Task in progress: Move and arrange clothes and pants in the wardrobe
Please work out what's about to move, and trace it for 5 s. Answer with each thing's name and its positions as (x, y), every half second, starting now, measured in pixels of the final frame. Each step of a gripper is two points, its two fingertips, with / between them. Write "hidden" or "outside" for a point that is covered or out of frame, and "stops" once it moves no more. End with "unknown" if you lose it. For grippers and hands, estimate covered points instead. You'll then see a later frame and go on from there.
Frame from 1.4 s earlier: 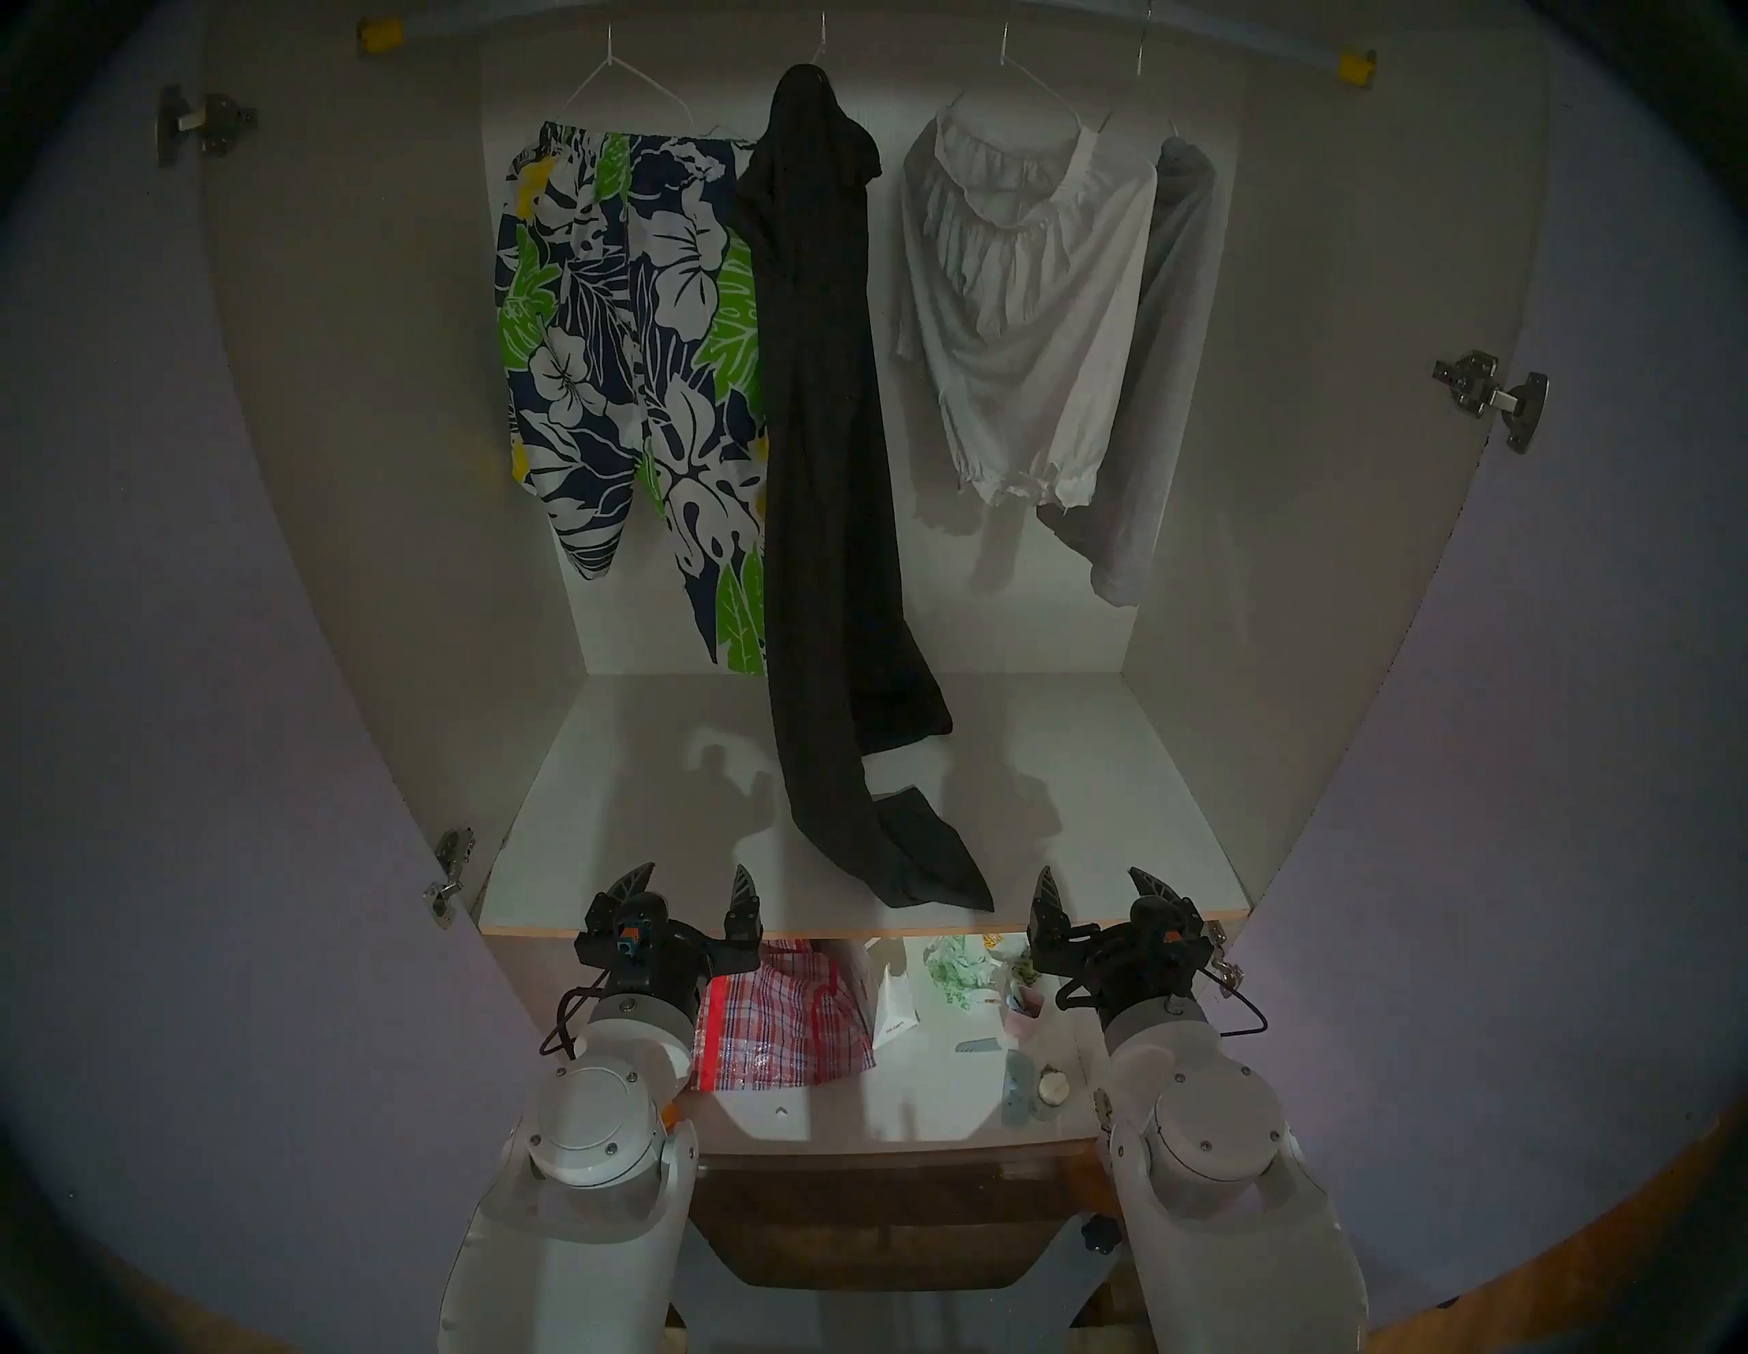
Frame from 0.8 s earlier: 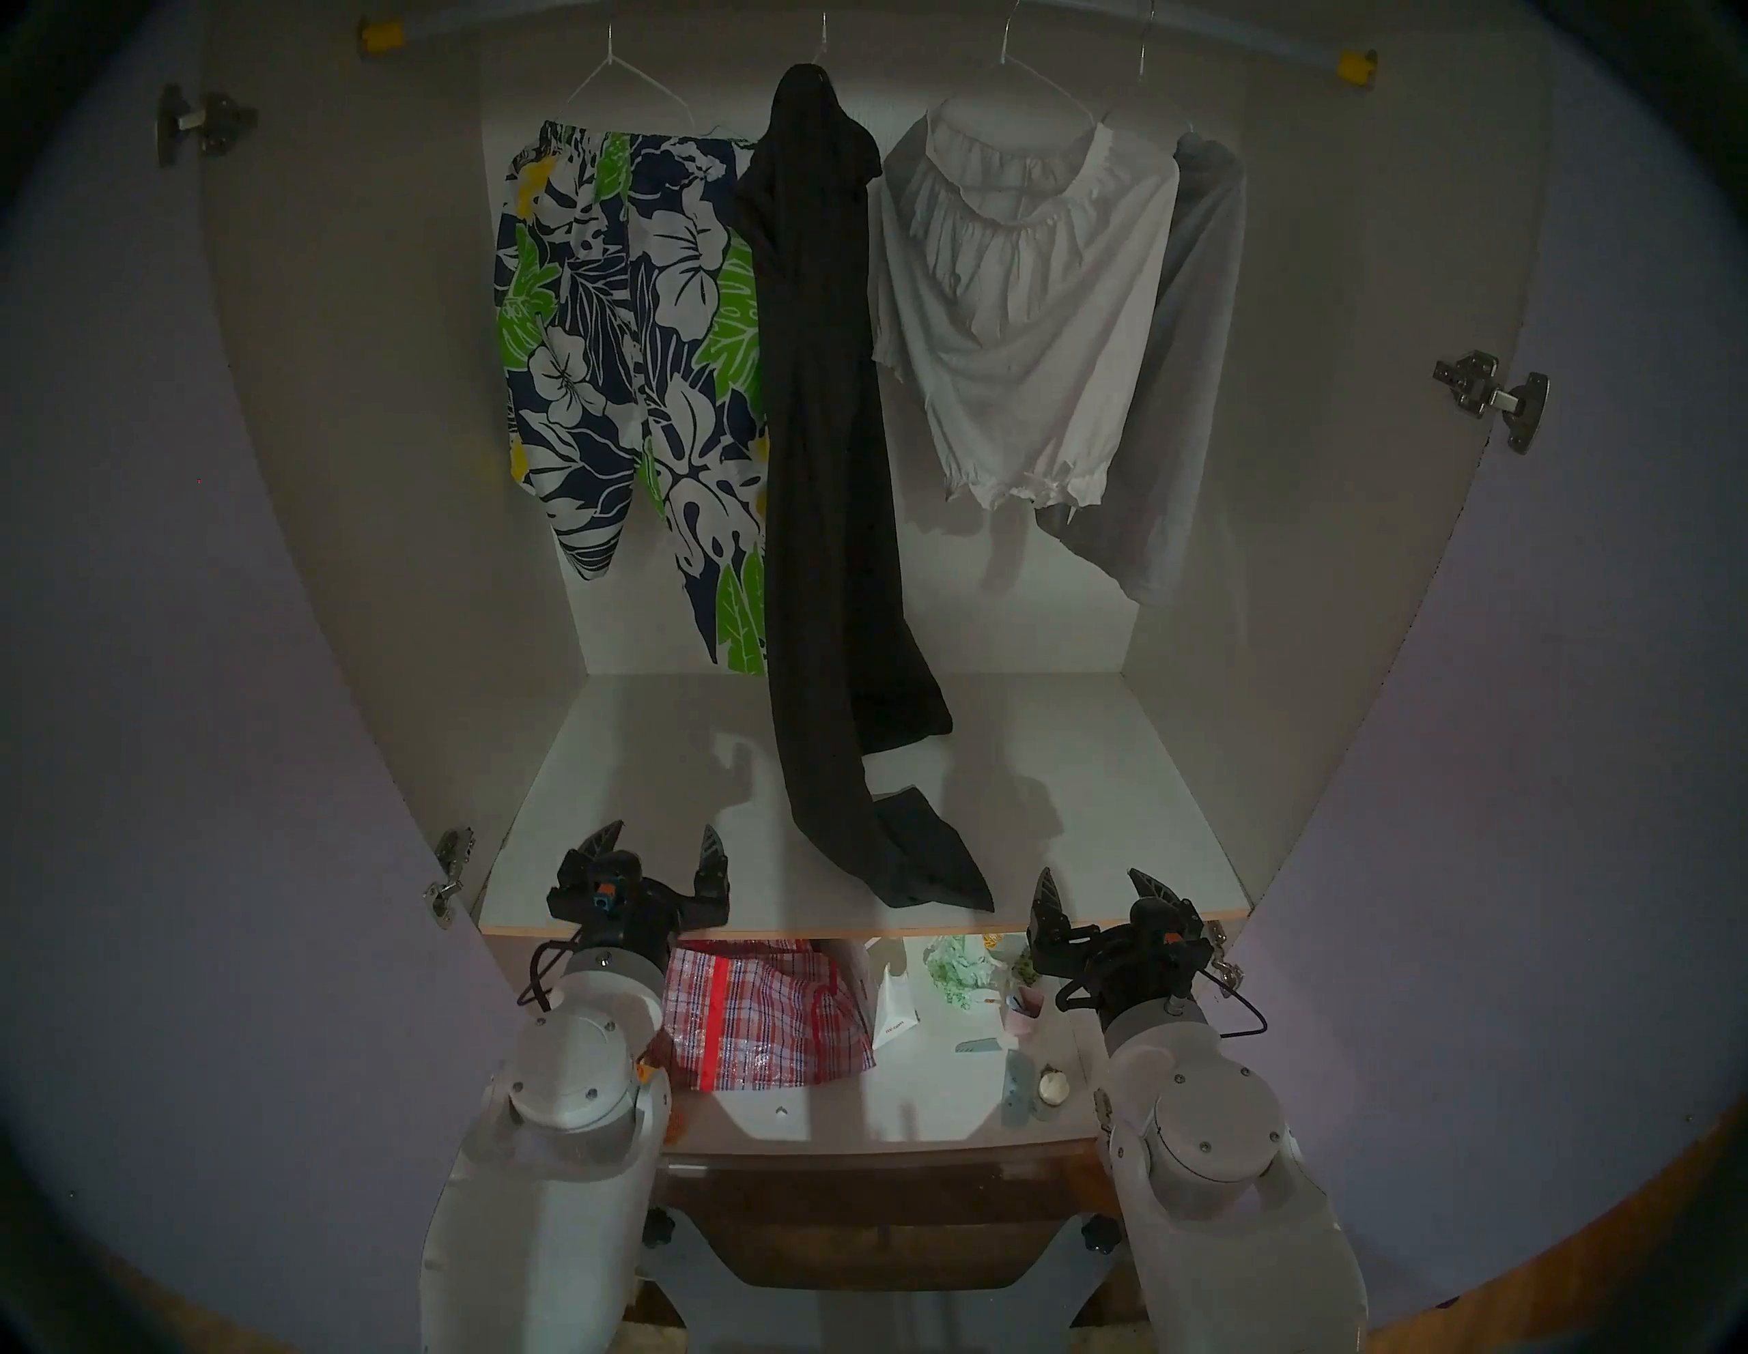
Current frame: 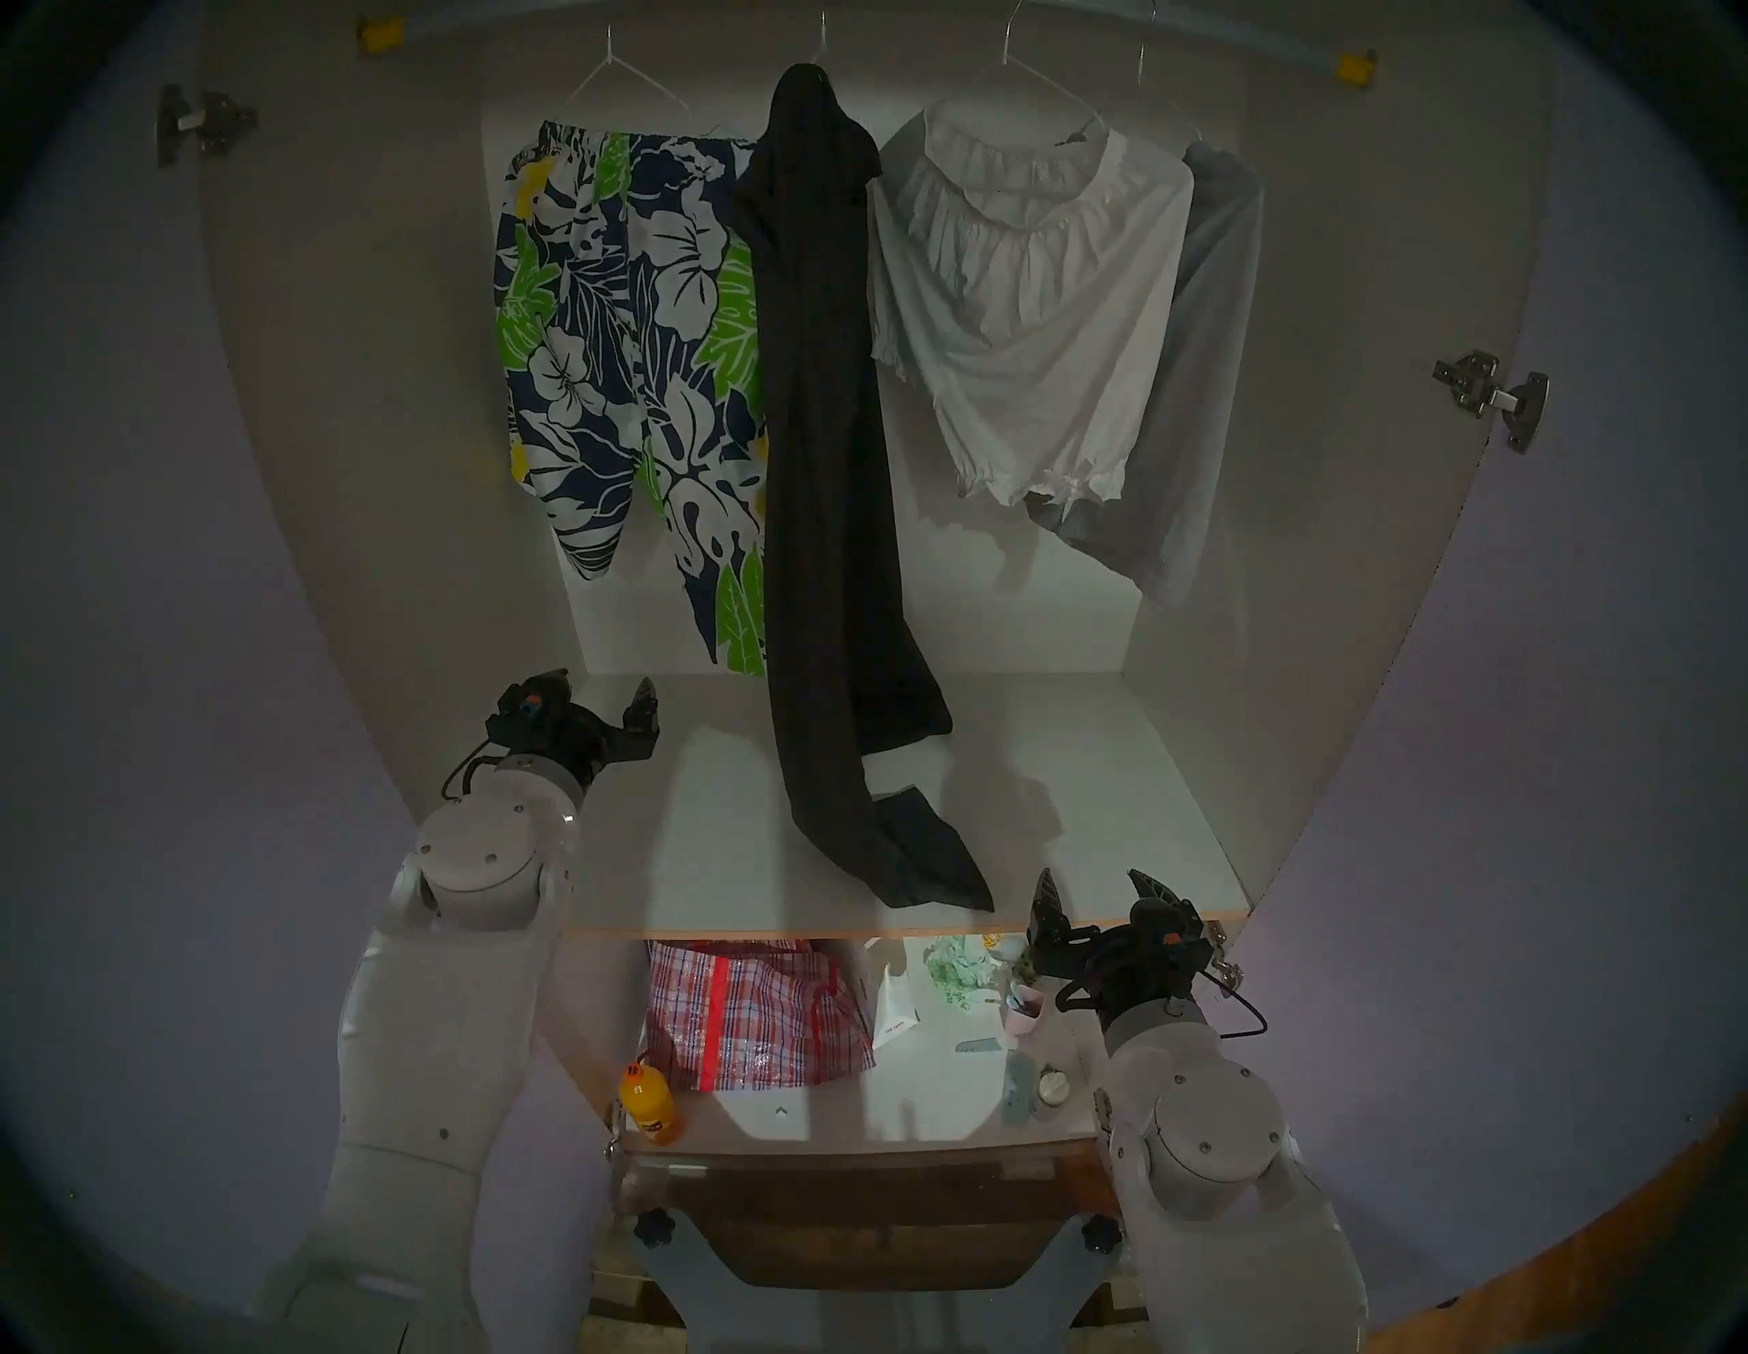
gray shorts: (1147, 369) (1153, 369) (1159, 369) (1166, 370) (1175, 371) (1185, 371) stops
robot's left gripper: (564, 669)/(639, 677) (538, 612)/(612, 622) (522, 589)/(596, 605) (548, 552)/(619, 569) (509, 516)/(584, 530) (484, 373)/(560, 394) (469, 369)/(542, 390) (460, 276)/(534, 302) (471, 229)/(546, 248) (486, 241)/(559, 257) (535, 250)/(608, 259)

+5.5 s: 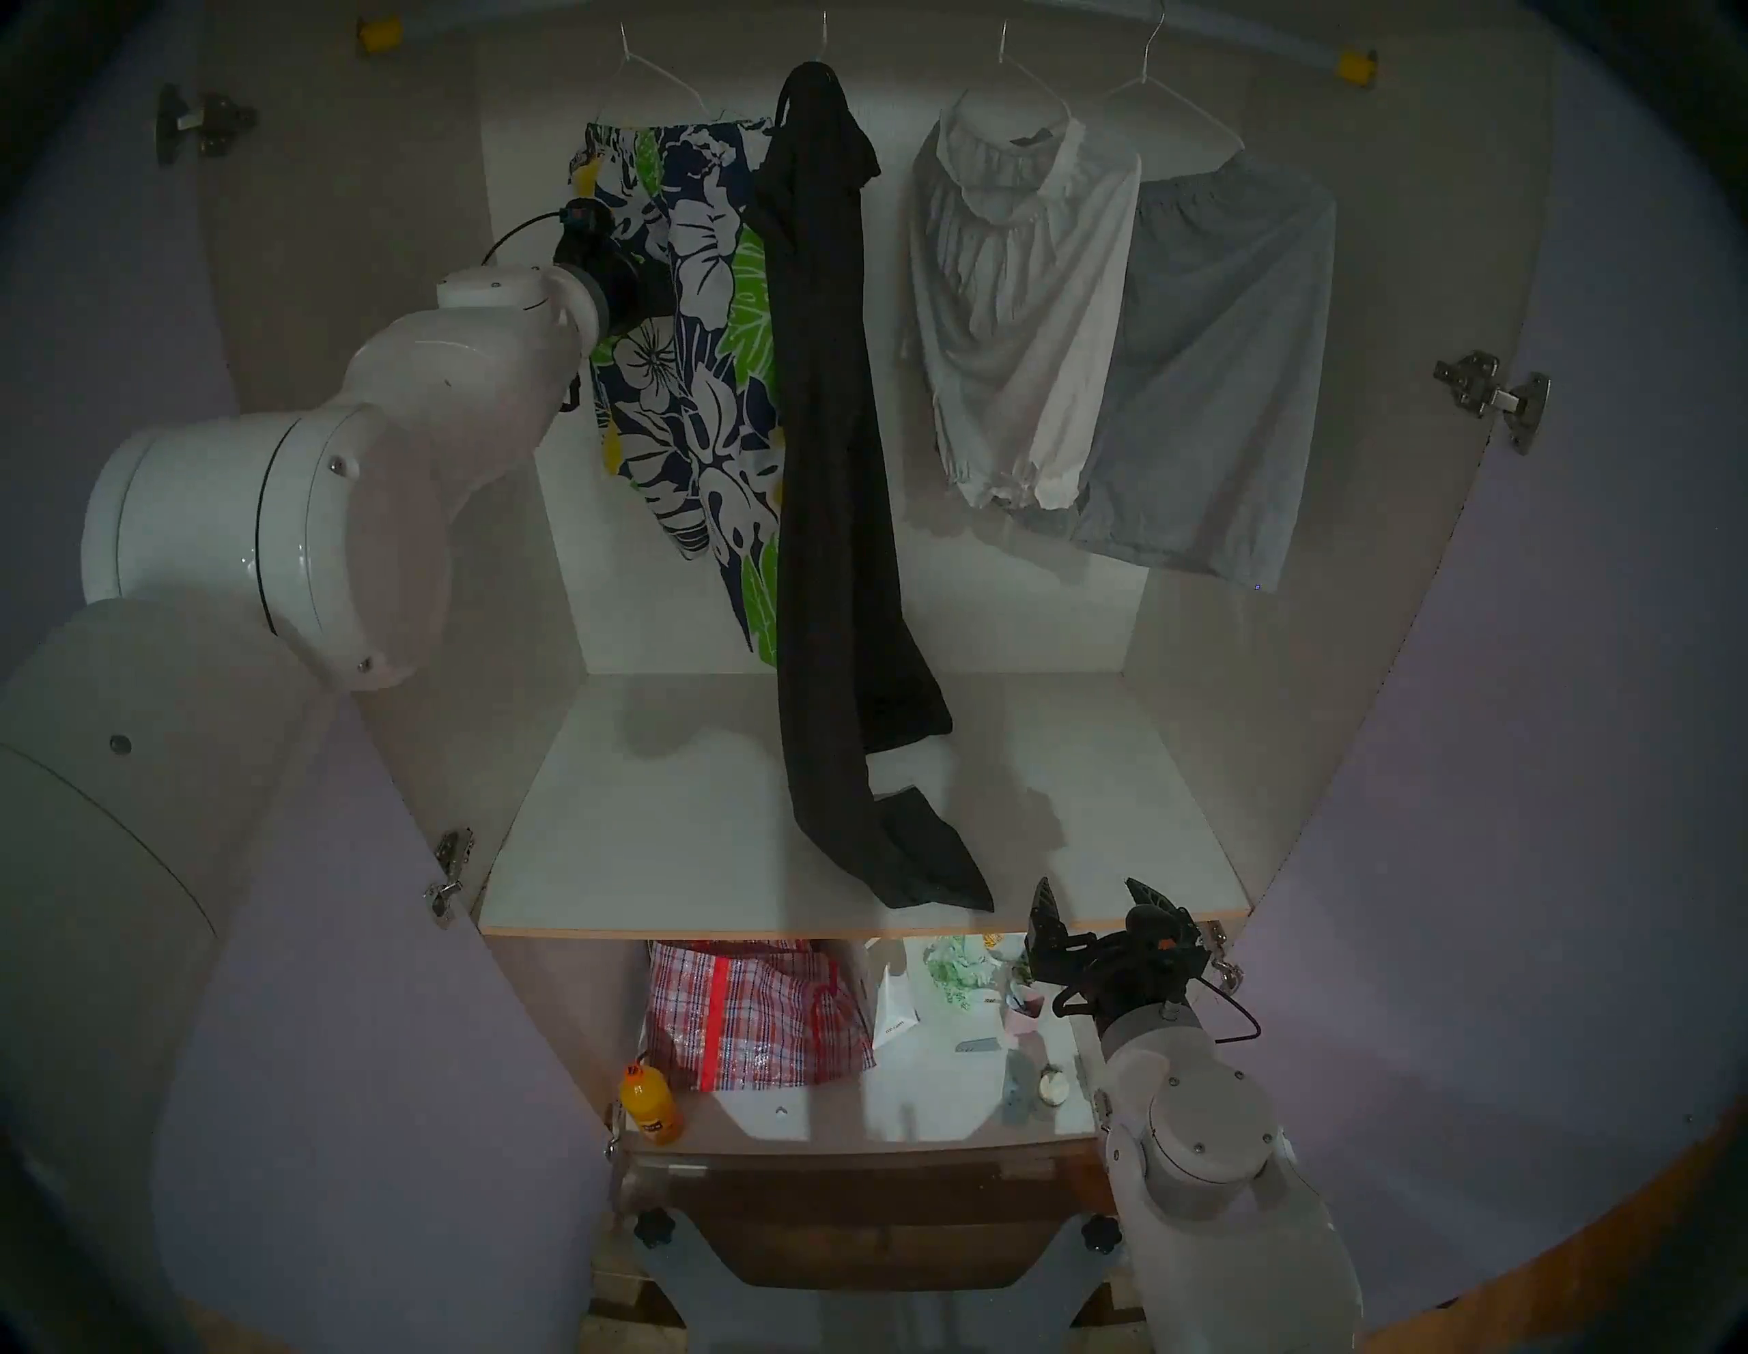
floral shorts: (691, 360) (744, 353) (839, 353) (964, 359) (1061, 367) (1129, 379) (1098, 386) (1046, 390) stops
black trousers: (847, 497) (858, 497) (912, 495) (994, 492) (1078, 485) (1128, 485) (1116, 486) (1090, 486) stops
white ruffled blouse: (1022, 306) (1025, 304) (1053, 303) (1097, 303) (1165, 307) (1208, 319) (1199, 323) (1180, 325) stops
robot's left gripper: (626, 251)/(697, 259) (694, 251)/(764, 257) (830, 257)/(900, 265) (976, 266)/(1049, 277) (1075, 285)/(1151, 298) (1198, 321)/(1278, 339) (1182, 317)/(1260, 333) (971, 306)/(1036, 332) (935, 299)/(994, 341) (956, 308)/(1012, 356) (1098, 323)/(1152, 381)

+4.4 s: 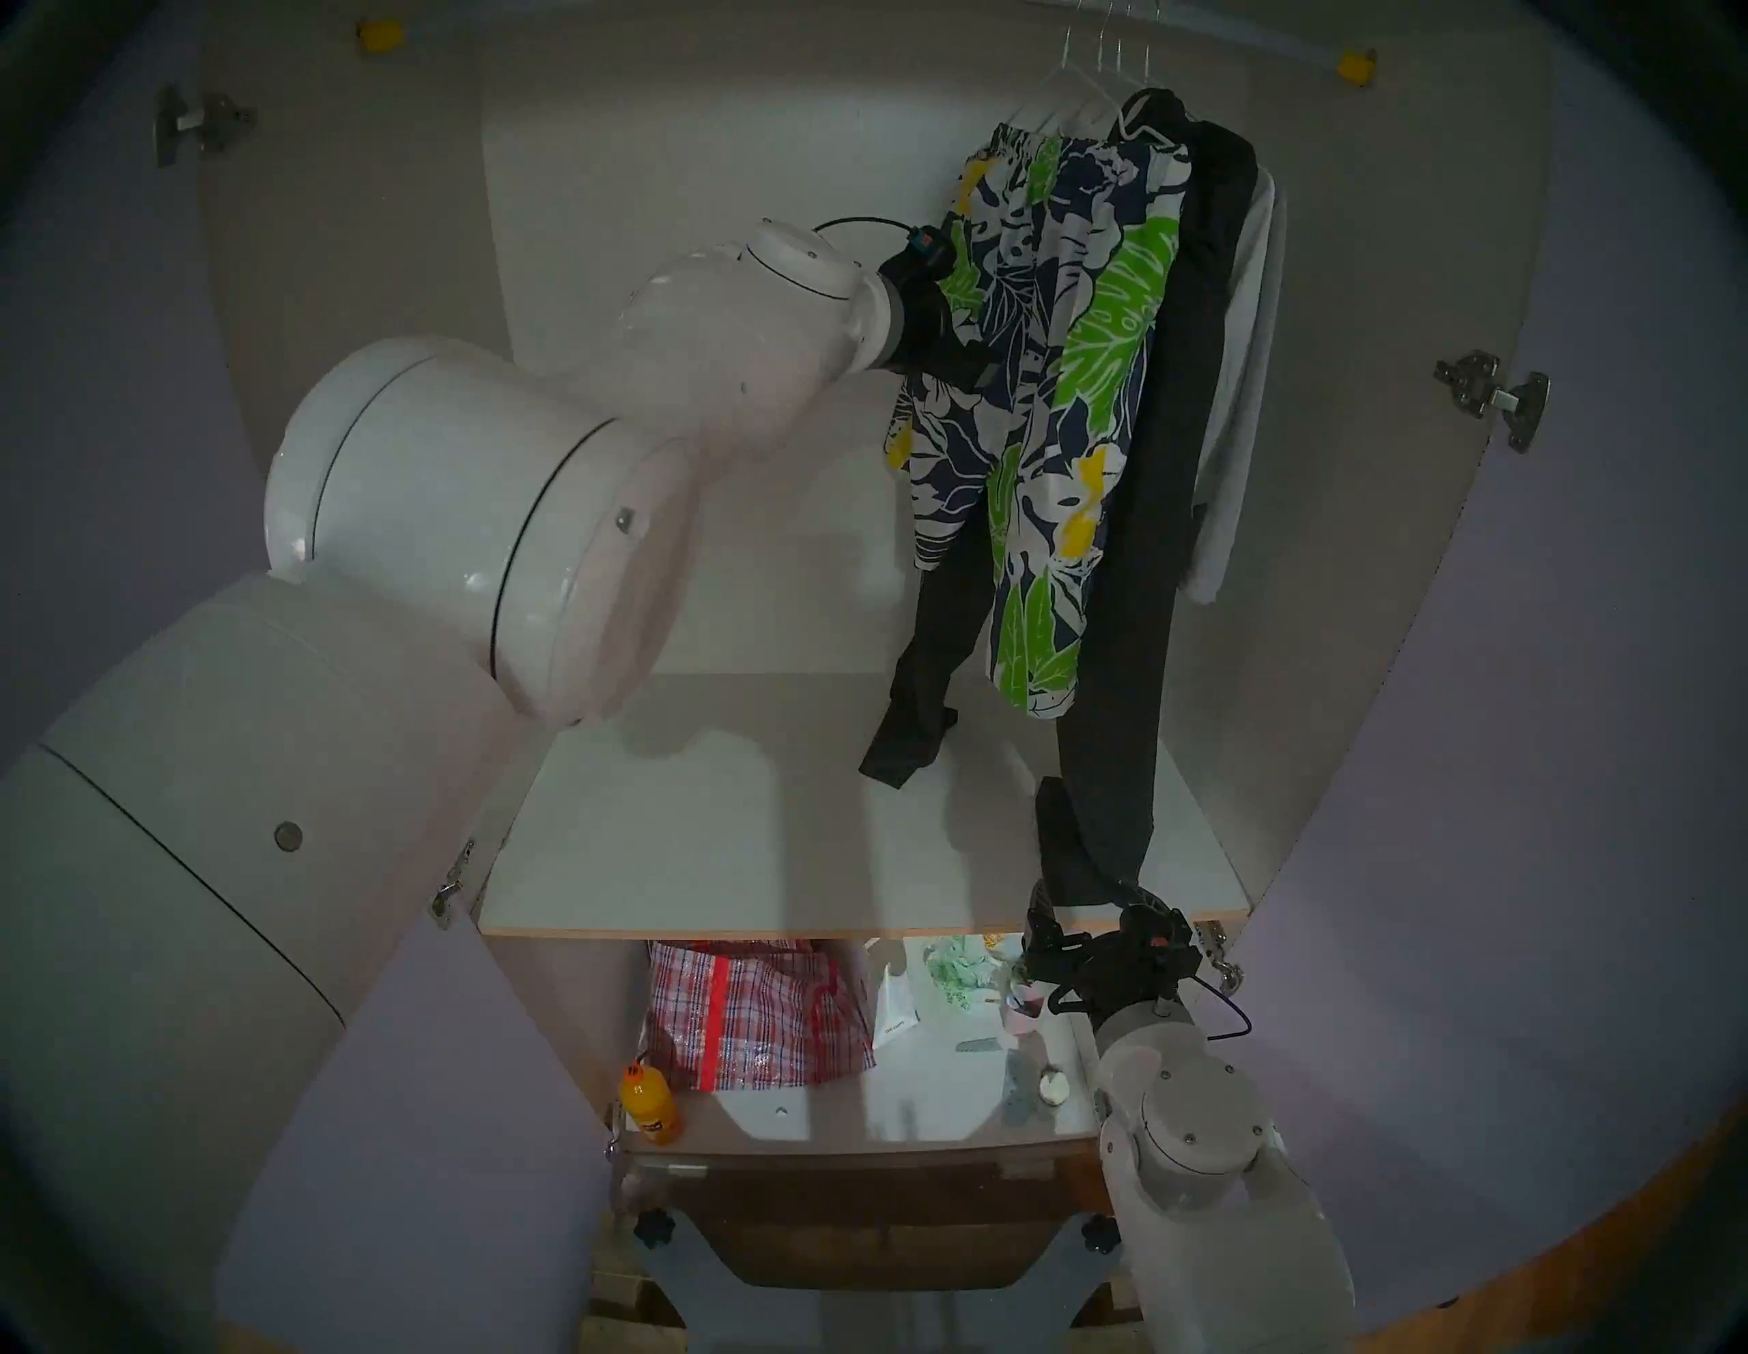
robot's left gripper: (946, 305)/(1004, 351) (1076, 322)/(1130, 378) (1044, 318)/(1095, 377) (800, 314)/(845, 372) (706, 293)/(767, 328) (696, 305)/(757, 339) (676, 312)/(738, 345) stops
robot's right gripper: (1117, 888)/(1038, 886) (1115, 891)/(1038, 889) (1116, 889)/(1038, 887) (1120, 881)/(1041, 879) (1124, 879)/(1044, 877) (1004, 844)/(928, 852) (939, 743)/(861, 748) (884, 634)/(805, 628) (895, 576)/(820, 563) (908, 420)/(831, 403) (902, 398)/(828, 384)

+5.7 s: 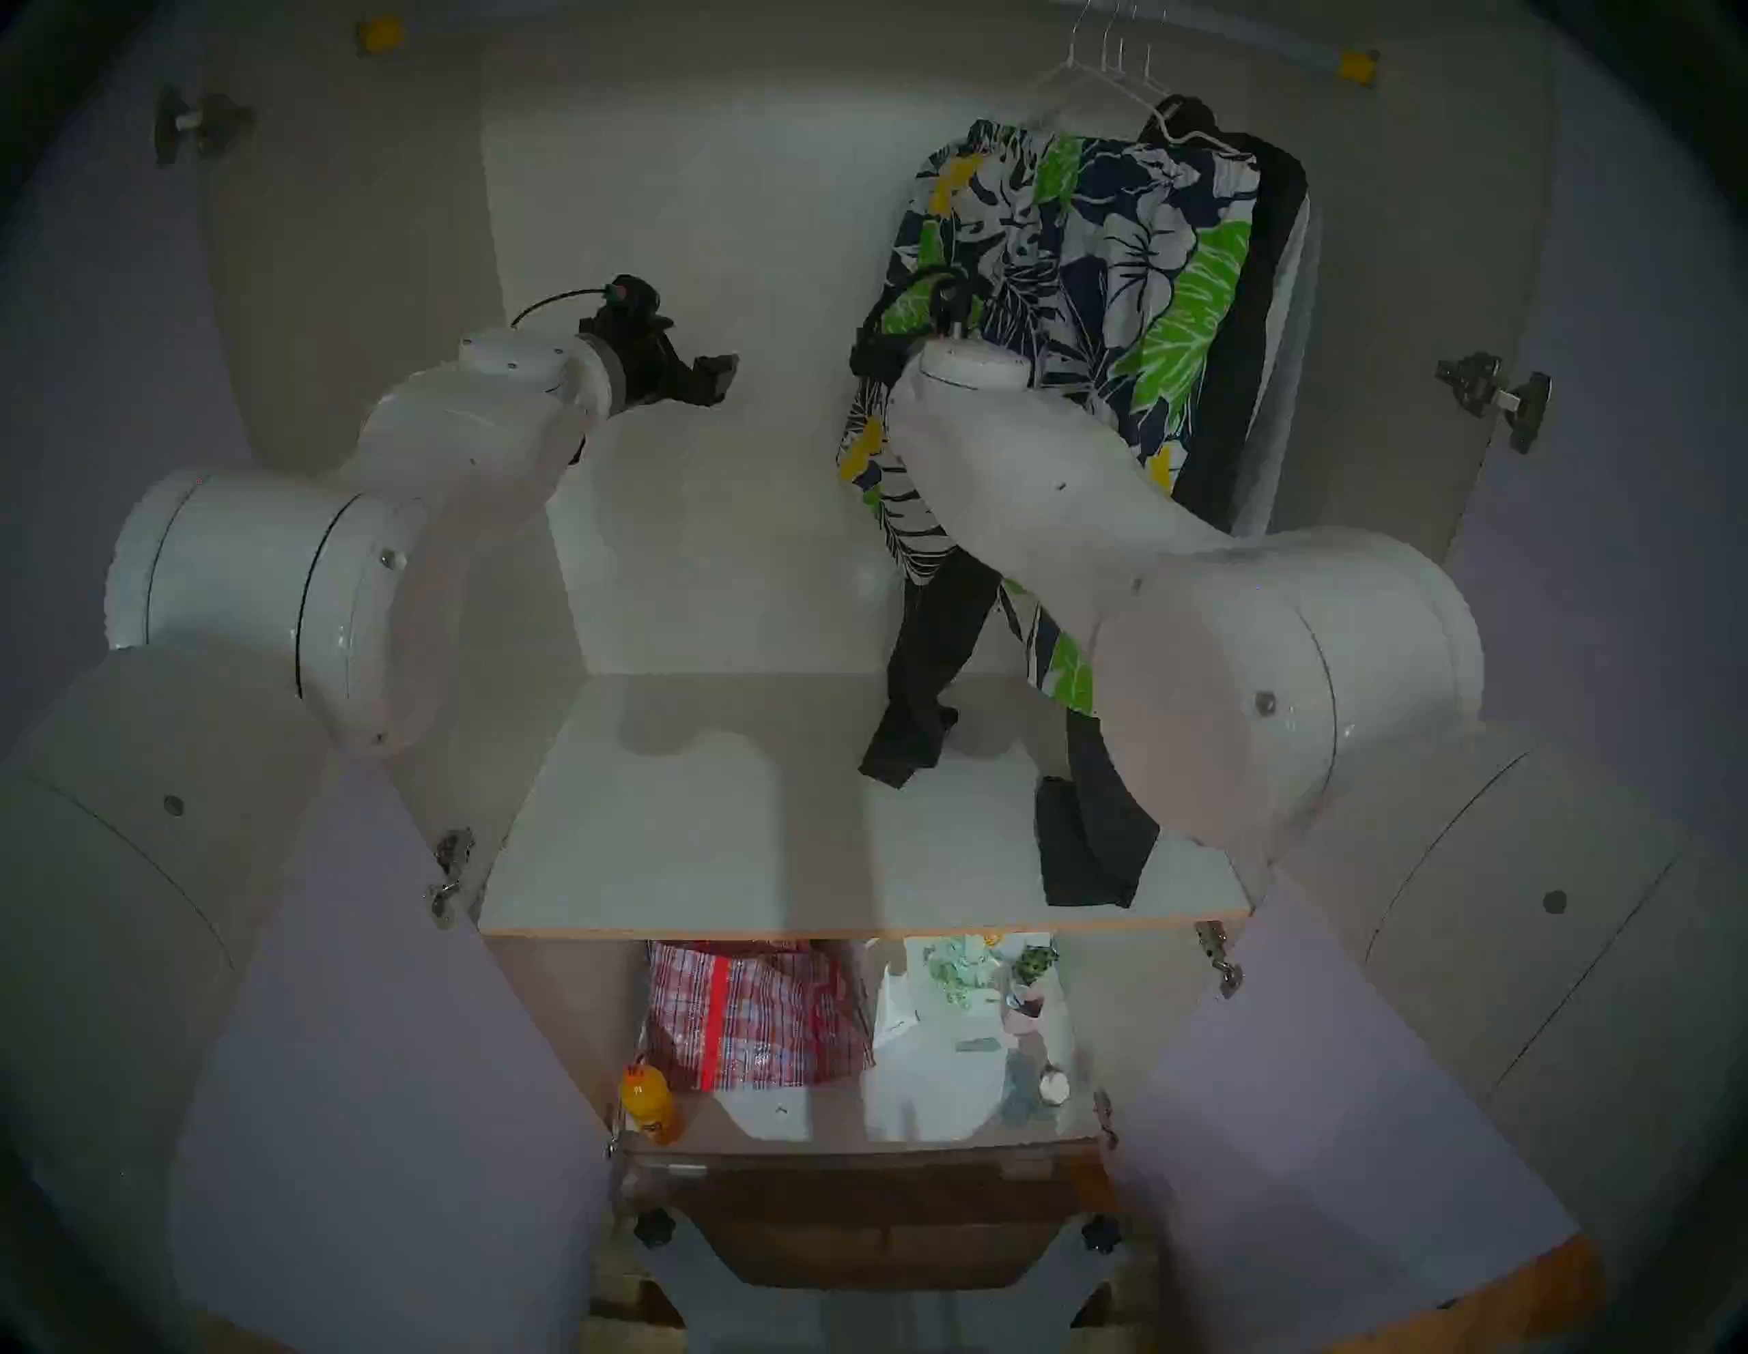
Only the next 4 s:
floral shorts: (1052, 393) (1073, 396) (1106, 399) (1174, 404) (1224, 412) (1217, 415) (1209, 417) (1194, 416) (1178, 415)
black trousers: (1090, 486) (1101, 486) (1120, 486) (1180, 494) (1218, 502) (1220, 507) (1219, 510) stops
white ruffled blouse: (1177, 325) (1191, 325) (1207, 325) (1262, 333) (1306, 347) stops
gray shorts: (1196, 374) (1210, 374) (1224, 374) (1273, 385) (1314, 399) stops
robot's right gripper: (955, 354)/(882, 341) (1035, 380)/(964, 366) (1113, 377)/(1044, 360) (1202, 380)/(1134, 358) (1255, 393)/(1187, 368) (1276, 401)/(1209, 375) (1167, 395)/(1101, 368) (1052, 409)/(986, 386) (1011, 531)/(948, 513)

